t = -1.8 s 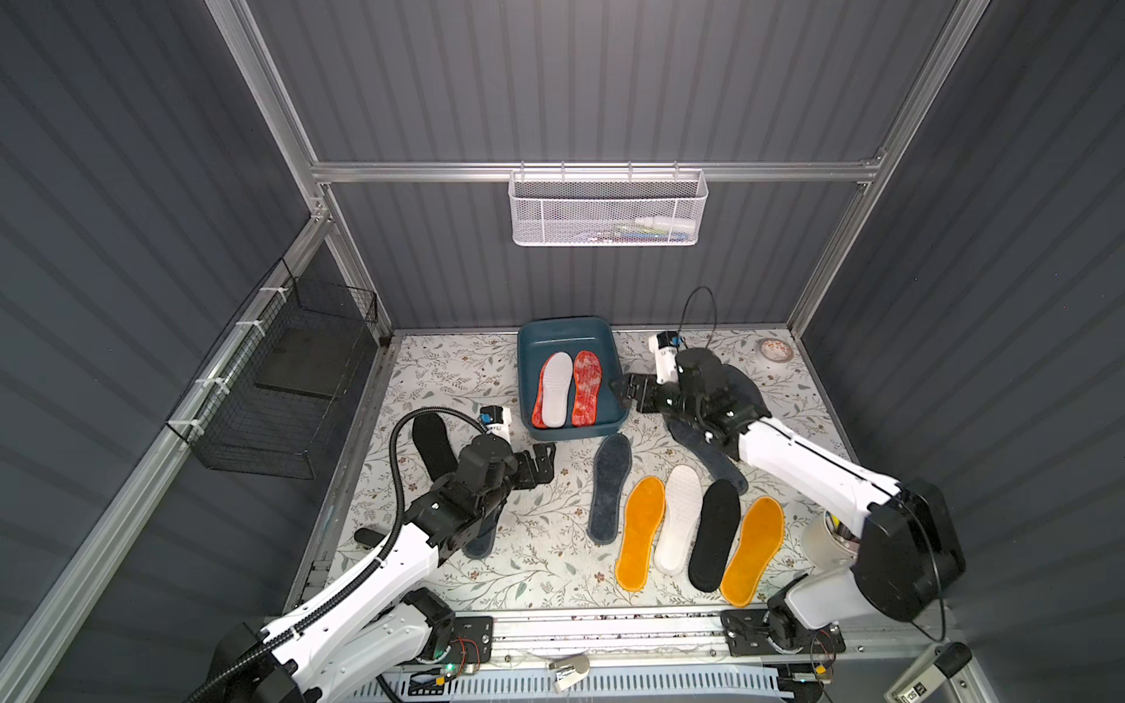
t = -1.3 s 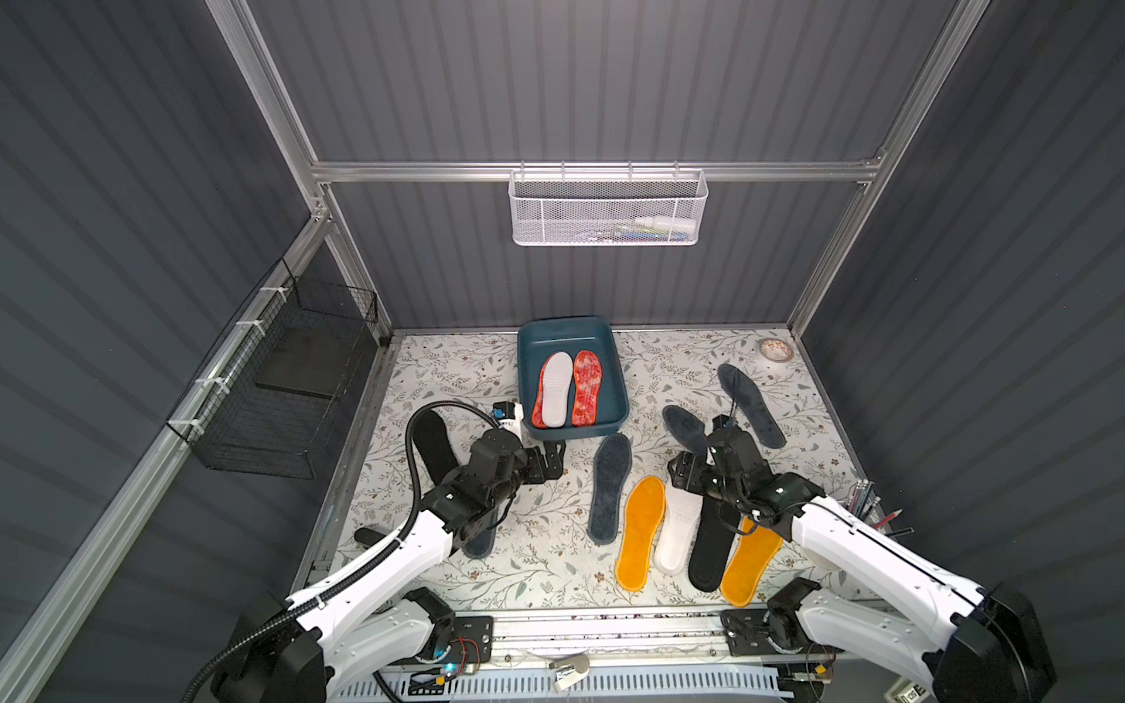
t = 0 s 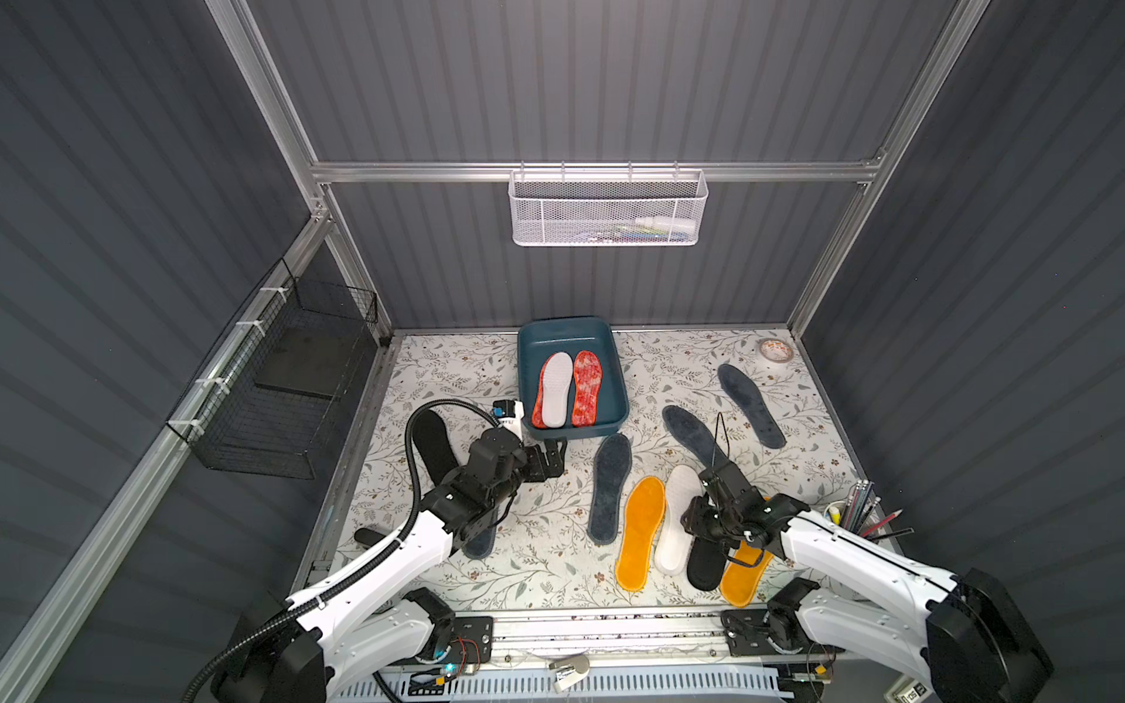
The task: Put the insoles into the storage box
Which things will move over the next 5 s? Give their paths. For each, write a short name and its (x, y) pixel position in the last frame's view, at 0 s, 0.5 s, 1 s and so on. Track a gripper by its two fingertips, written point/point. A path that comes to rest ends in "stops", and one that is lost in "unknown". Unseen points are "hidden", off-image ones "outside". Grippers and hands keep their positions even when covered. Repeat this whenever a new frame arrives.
white insole: (678, 518) (678, 518) (676, 517) (672, 514) (669, 503) (679, 468) (649, 429) (599, 419) (575, 431) (571, 433) (566, 427)
robot's left gripper: (524, 443)/(565, 440) (524, 442)/(565, 440) (523, 444)/(564, 441) (523, 444)/(564, 441) (521, 445)/(563, 441) (511, 449)/(553, 441) (524, 443)/(555, 434) (560, 440)/(581, 436) (565, 431)/(581, 428) (571, 420)/(572, 420) (562, 412)/(562, 412)
robot's right gripper: (680, 517)/(696, 524) (679, 516)/(695, 523) (676, 516)/(691, 523) (672, 513)/(684, 518) (678, 508)/(679, 509) (697, 474)/(697, 474) (668, 427)/(668, 427) (608, 418)/(608, 418) (589, 430)/(589, 430) (586, 437)/(589, 437) (606, 424)/(620, 426)

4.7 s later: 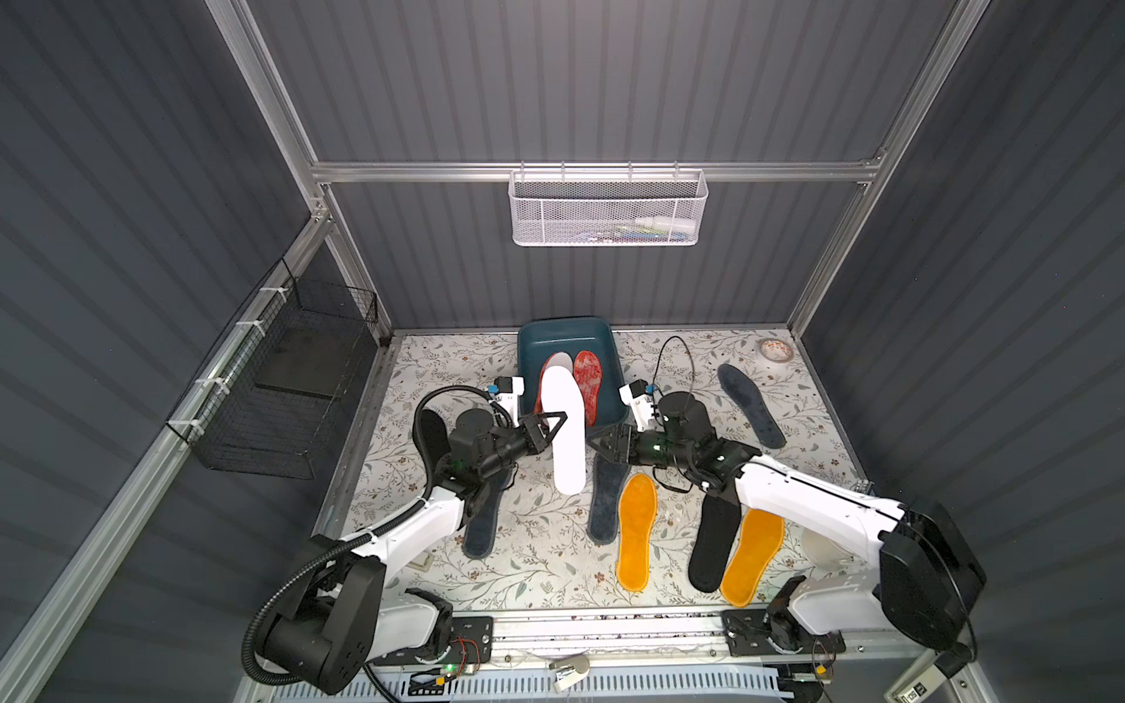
white insole: (566, 427) (566, 427) (566, 427) (566, 427) (567, 426) (573, 420) (596, 387) (600, 365) (593, 369) (588, 376) (585, 381)
robot's left gripper: (563, 414)/(564, 414) (565, 413)/(566, 413) (568, 414)/(569, 414) (567, 412)/(568, 412) (568, 412)/(568, 412) (566, 416)/(572, 414) (517, 408)/(549, 402) (463, 444)/(507, 430) (443, 459)/(489, 443) stops
robot's right gripper: (588, 439)/(600, 440) (602, 422)/(613, 424) (580, 425)/(585, 426) (583, 424)/(583, 424) (576, 421)/(581, 422) (578, 421)/(579, 421) (607, 383)/(607, 383) (609, 360)/(609, 360) (602, 365)/(602, 365) (593, 372)/(594, 372) (591, 371)/(597, 373)

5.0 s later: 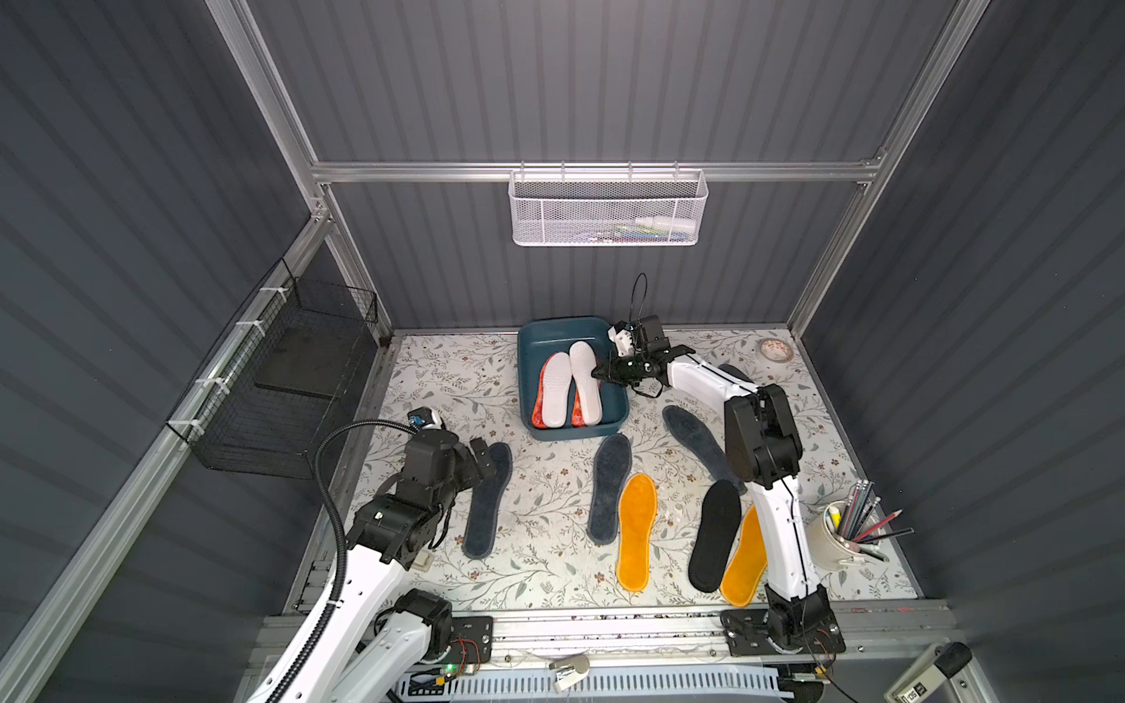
black insole: hidden hidden (436, 448) (436, 448) (436, 448) (436, 448) (436, 448) (439, 448) (461, 452) (481, 418) (513, 398)
robot's left gripper: (437, 462)/(485, 445) (438, 465)/(485, 447) (444, 465)/(490, 447) (439, 459)/(477, 438) (414, 474)/(438, 448) (420, 473)/(435, 456) (426, 466)/(434, 457) (432, 463)/(433, 462) (452, 464)/(453, 463) (467, 433)/(468, 433) (498, 410)/(499, 410)
robot's right gripper: (591, 371)/(597, 373) (591, 354)/(615, 358) (631, 364)/(662, 365) (648, 397)/(682, 400) (651, 405)/(686, 407) (652, 407)/(687, 410) (652, 407)/(687, 409) (652, 407)/(688, 410) (652, 407)/(688, 410) (652, 408)/(688, 411) (641, 406)/(672, 408)

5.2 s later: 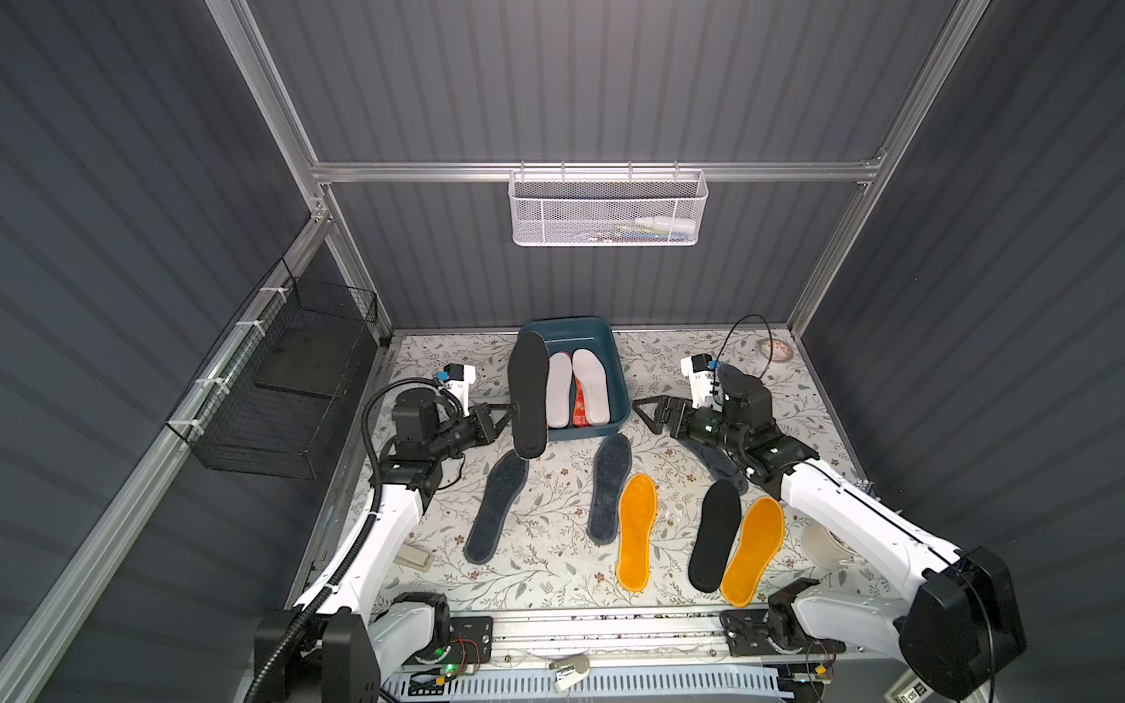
black insole: (529, 394) (575, 404) (577, 404) (580, 404) (582, 403) (586, 391) (575, 360) (565, 369) (556, 378) (559, 388) (559, 388)
robot's left gripper: (515, 408)/(516, 408) (559, 416)/(560, 416) (569, 418)/(570, 418) (569, 419)/(570, 419) (563, 419)/(574, 417) (536, 413)/(567, 411) (504, 425)/(541, 420) (496, 436)/(535, 430) (497, 438)/(535, 432) (497, 438)/(536, 431) (508, 432)/(545, 426)
robot's right gripper: (634, 405)/(660, 405) (608, 409)/(624, 406) (595, 407)/(603, 406) (593, 403)/(593, 403) (594, 403)/(594, 403) (602, 387)/(602, 387) (585, 351)/(585, 351) (572, 362)/(572, 362) (566, 371)/(566, 371) (563, 361)/(584, 365) (610, 383)/(640, 384)

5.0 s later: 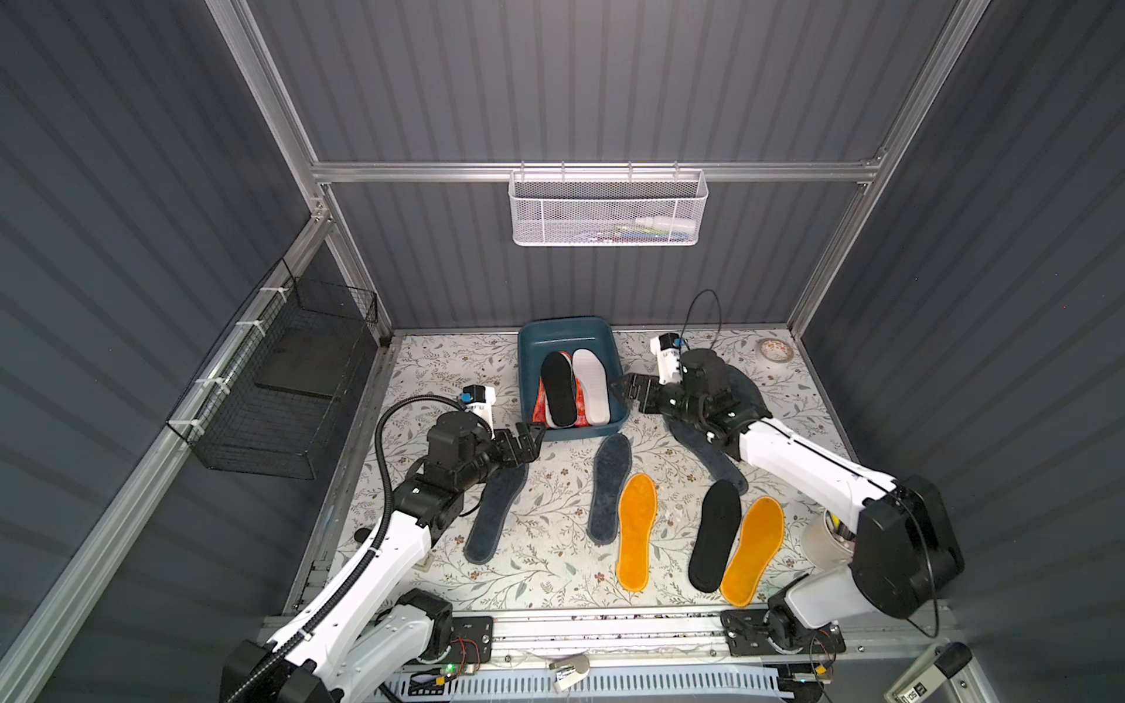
black insole: (714, 536) (714, 536) (714, 536) (712, 535) (709, 534) (696, 530) (682, 526) (680, 525) (681, 498) (682, 471) (638, 438)
robot's left gripper: (508, 432)/(545, 426) (512, 425)/(547, 419) (514, 425)/(549, 419) (517, 425)/(551, 418) (518, 424)/(552, 418) (518, 424)/(552, 418) (517, 426)/(551, 419) (516, 427)/(550, 420) (515, 429)/(550, 422) (526, 429)/(557, 420) (553, 427)/(574, 423)
robot's right gripper: (609, 383)/(640, 384) (667, 462)/(705, 472) (699, 520)/(728, 533) (706, 526)/(734, 541) (701, 520)/(726, 535) (696, 520)/(713, 529) (694, 514)/(694, 514) (686, 512)/(698, 519) (688, 508)/(689, 508) (699, 464)/(699, 464) (653, 427)/(653, 427)

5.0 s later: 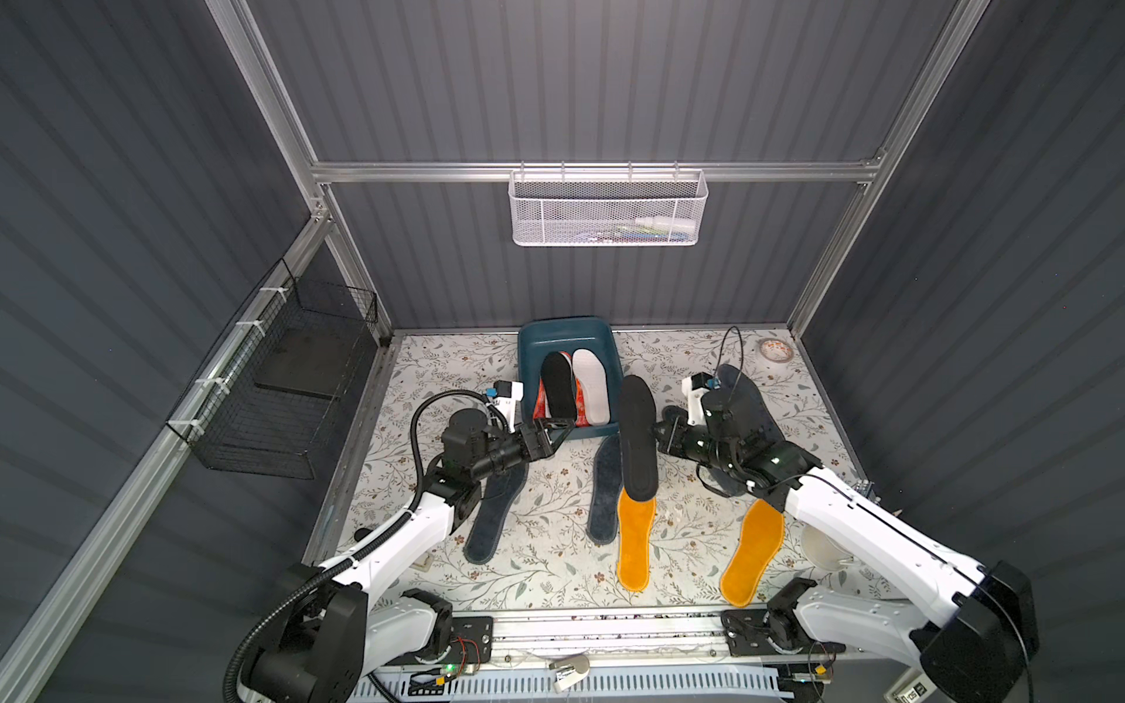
black insole: (638, 438) (592, 427) (573, 434) (580, 433) (589, 434) (591, 432) (596, 429) (615, 390) (608, 369) (603, 359) (594, 371)
robot's left gripper: (553, 427)/(574, 423) (562, 428)/(581, 424) (568, 426)/(576, 423) (576, 422)/(577, 422) (587, 423)/(587, 423) (589, 421)/(589, 421) (572, 422)/(590, 421) (490, 427)/(530, 418) (468, 461)/(511, 450) stops
robot's right gripper: (653, 427)/(653, 427) (605, 417)/(605, 417) (586, 424)/(586, 424) (613, 420)/(627, 422) (604, 424)/(612, 424) (596, 429)/(596, 429) (602, 425)/(602, 425) (620, 388)/(621, 388) (613, 363)/(613, 363) (605, 351)/(606, 351) (596, 363)/(597, 363)

